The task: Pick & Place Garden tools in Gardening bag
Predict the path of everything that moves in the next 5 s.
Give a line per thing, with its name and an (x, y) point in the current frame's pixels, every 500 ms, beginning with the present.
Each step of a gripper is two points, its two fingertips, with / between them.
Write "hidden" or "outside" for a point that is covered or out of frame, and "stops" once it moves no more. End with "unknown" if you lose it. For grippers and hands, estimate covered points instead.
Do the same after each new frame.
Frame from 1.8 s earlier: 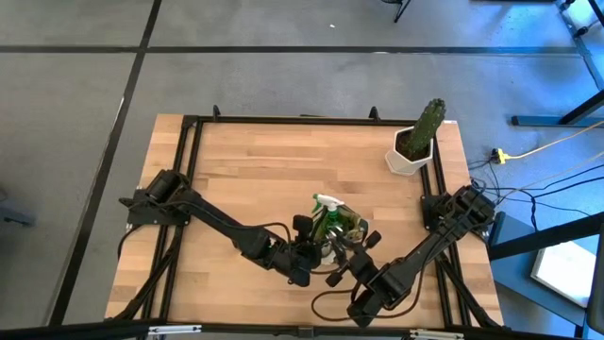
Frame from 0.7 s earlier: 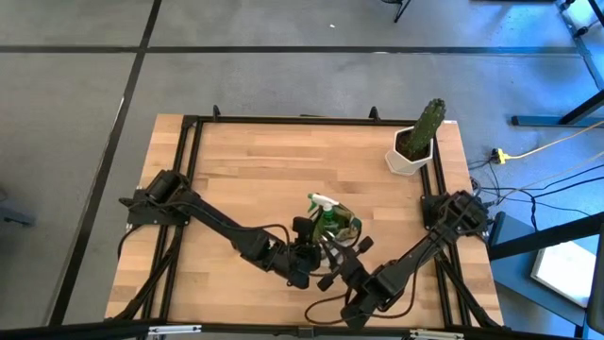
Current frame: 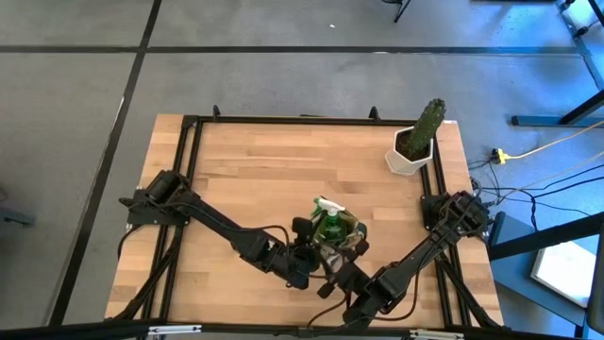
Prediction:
robot's right gripper: (316, 252)/(325, 242) (316, 250)/(326, 239) (311, 244)/(320, 234) (315, 248)/(323, 240) (319, 247)/(322, 242) (322, 248)/(324, 245) (328, 255)/(329, 254) (334, 263)/(335, 261) (320, 255)/(329, 241) (318, 248)/(325, 237) (322, 245)/(322, 244)

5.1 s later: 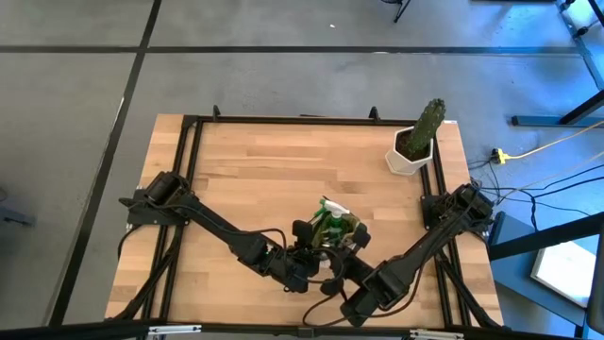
robot's left gripper: (323, 250)/(323, 250) (323, 250)/(323, 250) (323, 249)/(323, 250) (323, 250)/(323, 250) (323, 249)/(323, 249) (323, 249)/(323, 249) (326, 251)/(326, 258) (321, 256)/(321, 267) (301, 260)/(301, 267) (303, 279)/(301, 287) (281, 286)/(279, 292)
robot's right gripper: (322, 245)/(322, 244) (327, 247)/(328, 246) (333, 249)/(333, 249) (334, 255)/(334, 255) (331, 268)/(335, 258) (333, 278)/(337, 264) (349, 285)/(354, 271) (375, 271)/(383, 261) (370, 300)/(375, 288) (358, 296)/(362, 284) (372, 284)/(376, 273)

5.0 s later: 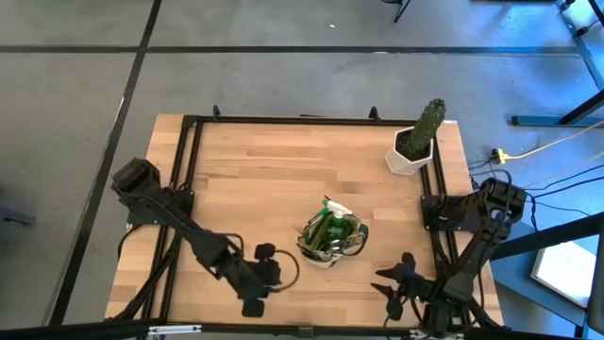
robot's left gripper: (281, 286)/(279, 292) (275, 238)/(275, 240) (288, 226)/(288, 226) (311, 243)/(310, 243) (317, 254)/(317, 254) (317, 254)/(317, 254) (314, 254)/(314, 254) (306, 249)/(306, 249) (292, 238)/(292, 238) stops
robot's right gripper: (372, 284)/(376, 273) (367, 264)/(371, 253) (368, 235)/(373, 228) (362, 232)/(367, 224) (352, 226)/(358, 218) (344, 225)/(349, 216) (348, 227)/(353, 218) (352, 227)/(356, 217) (361, 220)/(364, 210) (372, 240)/(371, 229) (377, 248)/(376, 235)

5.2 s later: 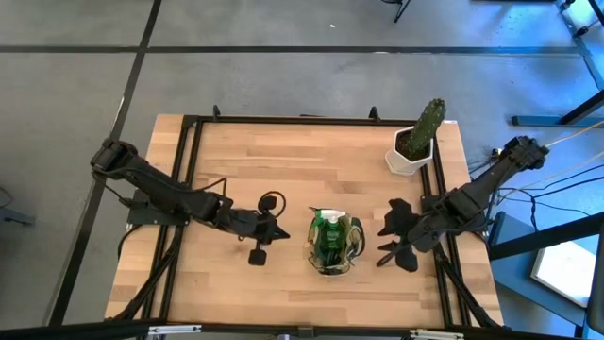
robot's left gripper: (290, 236)/(290, 237) (291, 234)/(290, 234) (290, 238)/(290, 238) (288, 252)/(288, 252) (292, 236)/(292, 236) (297, 209)/(297, 209) (298, 199)/(298, 199) (295, 202)/(295, 202) (293, 202)/(293, 203) (292, 205)/(292, 206) (292, 209)/(292, 209)
robot's right gripper: (379, 249)/(378, 236) (382, 252)/(382, 238) (383, 259)/(381, 244) (387, 279)/(381, 265) (386, 248)/(379, 234) (371, 220)/(369, 207) (370, 197)/(369, 184) (377, 192)/(377, 180) (380, 195)/(379, 183) (379, 195)/(378, 182) (378, 190)/(378, 179)

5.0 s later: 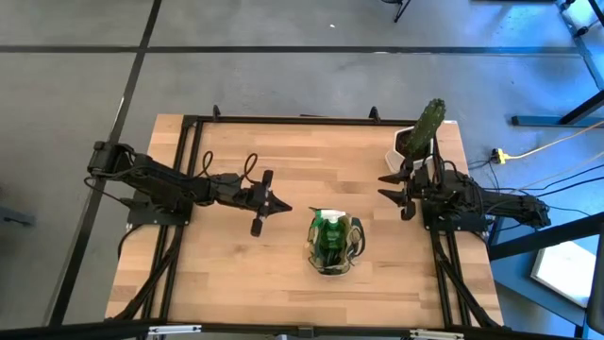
robot's left gripper: (292, 209)/(292, 209) (289, 209)/(289, 209) (262, 204)/(262, 204) (245, 204)/(245, 204) (244, 201)/(244, 201) (244, 196)/(244, 196) stops

